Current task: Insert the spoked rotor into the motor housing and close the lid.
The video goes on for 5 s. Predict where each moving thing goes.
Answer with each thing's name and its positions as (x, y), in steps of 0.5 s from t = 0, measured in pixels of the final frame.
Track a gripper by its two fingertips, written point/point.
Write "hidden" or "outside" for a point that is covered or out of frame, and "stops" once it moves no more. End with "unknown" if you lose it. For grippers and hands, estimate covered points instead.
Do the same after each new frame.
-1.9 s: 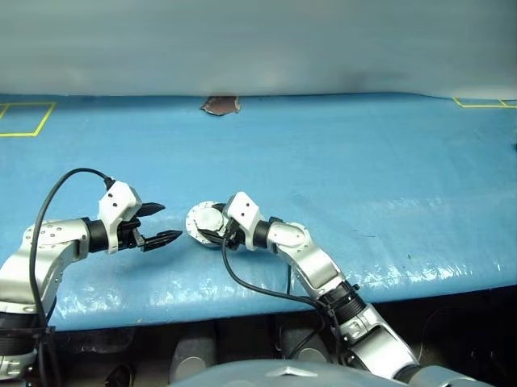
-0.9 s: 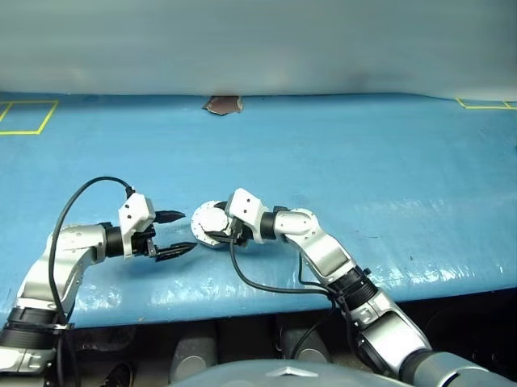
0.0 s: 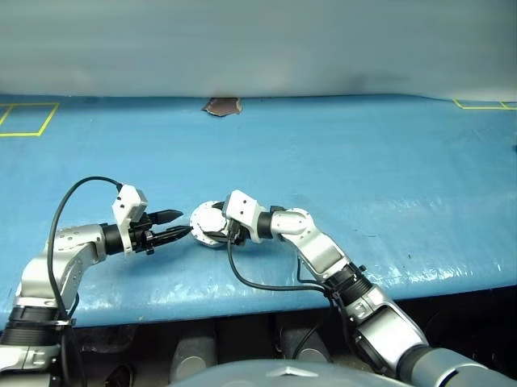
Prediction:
left gripper: (183, 214)/(193, 228) (199, 222)/(200, 224) (196, 224)/(198, 226) (200, 222)/(202, 223) (202, 220)/(204, 222) (200, 218)/(202, 219) (199, 217)/(200, 219) (197, 216)/(199, 218) (196, 215)/(197, 217) (194, 214)/(196, 216) (193, 211)/(194, 212)
right gripper: (211, 206)/(202, 233) (211, 206)/(203, 233) (212, 206)/(203, 232) (219, 198)/(204, 231) (241, 182)/(217, 206) (262, 212)/(240, 212) (247, 221)/(235, 215) (235, 225)/(225, 216) (231, 226)/(223, 217) (231, 225)/(225, 216) (234, 220)/(229, 212)

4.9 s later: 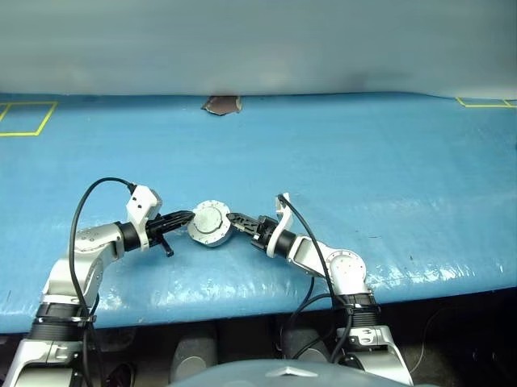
round silver lid: (209, 221) (224, 205) (230, 176) (226, 164) (217, 168) (212, 170) (212, 170) (210, 176) (169, 175) (151, 174) (141, 173)
silver motor housing: (211, 225) (225, 209) (231, 181) (227, 169) (218, 173) (212, 174) (213, 173) (210, 179) (169, 178) (152, 178) (142, 179)
left gripper: (194, 213)/(195, 214) (188, 202)/(190, 203) (193, 193)/(195, 191) (204, 192)/(204, 184) (208, 191)/(210, 173) (208, 187)/(213, 164) (209, 184)/(214, 165) (207, 187)/(211, 170) (169, 183)/(168, 167) (134, 176)/(131, 162) (102, 168)/(97, 157)
right gripper: (231, 223)/(226, 214) (244, 209)/(241, 201) (251, 182)/(249, 174) (248, 170)/(247, 162) (241, 172)/(238, 164) (236, 173)/(232, 165) (236, 172)/(233, 163) (253, 158)/(251, 145) (264, 157)/(262, 145) (263, 168)/(254, 163) (260, 180)/(242, 184)

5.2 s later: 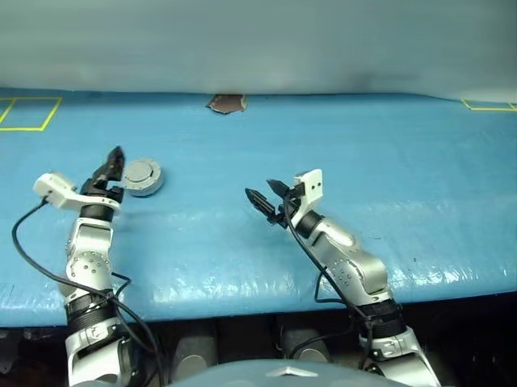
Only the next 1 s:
left gripper: (122, 159)/(119, 146) (201, 184)/(224, 199) (205, 198)/(225, 222)
right gripper: (266, 180)/(245, 189) (289, 177)/(265, 195) (289, 181)/(266, 201)

